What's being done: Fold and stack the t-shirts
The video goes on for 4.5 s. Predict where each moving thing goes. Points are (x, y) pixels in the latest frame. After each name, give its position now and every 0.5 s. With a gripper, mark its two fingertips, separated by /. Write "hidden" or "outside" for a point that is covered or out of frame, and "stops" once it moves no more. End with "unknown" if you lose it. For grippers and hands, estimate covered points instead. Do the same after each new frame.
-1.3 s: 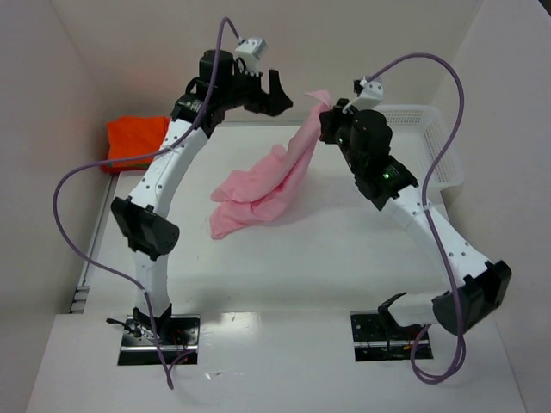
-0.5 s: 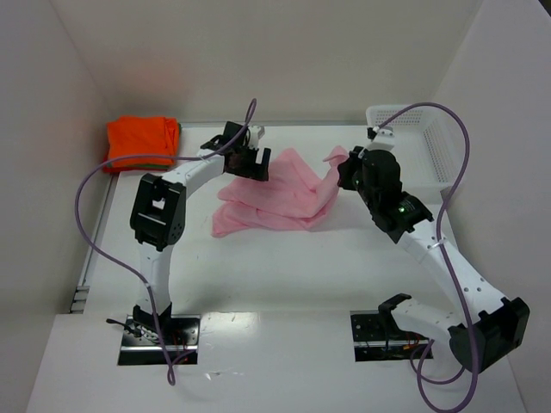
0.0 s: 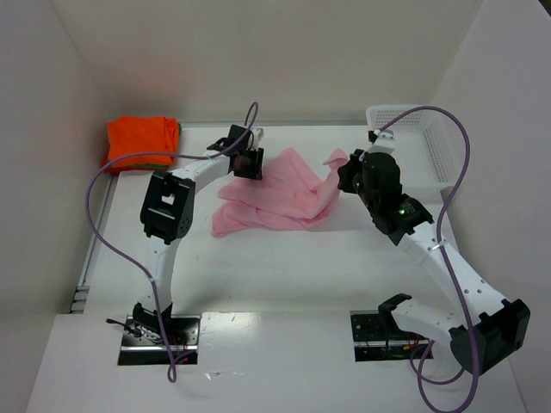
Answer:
pink t-shirt: (278, 195) (275, 172) (276, 130) (271, 111) (243, 156) (260, 200) (273, 217) stops
robot's left gripper: (251, 176)/(261, 178) (238, 151)/(238, 151) (170, 54)/(170, 54) (146, 71)/(146, 71) (153, 65)/(153, 65) (265, 106)/(265, 106) (259, 92)/(284, 100) (185, 141)/(212, 136) (184, 151)/(209, 146) (181, 152)/(205, 146)
robot's right gripper: (341, 169)/(341, 169) (361, 151)/(361, 151) (391, 81)/(391, 81) (404, 70)/(404, 70) (375, 171)/(375, 171) (345, 231)/(350, 233) (337, 183)/(359, 192) (297, 159)/(325, 160) (259, 172)/(285, 165) (256, 174)/(280, 167)

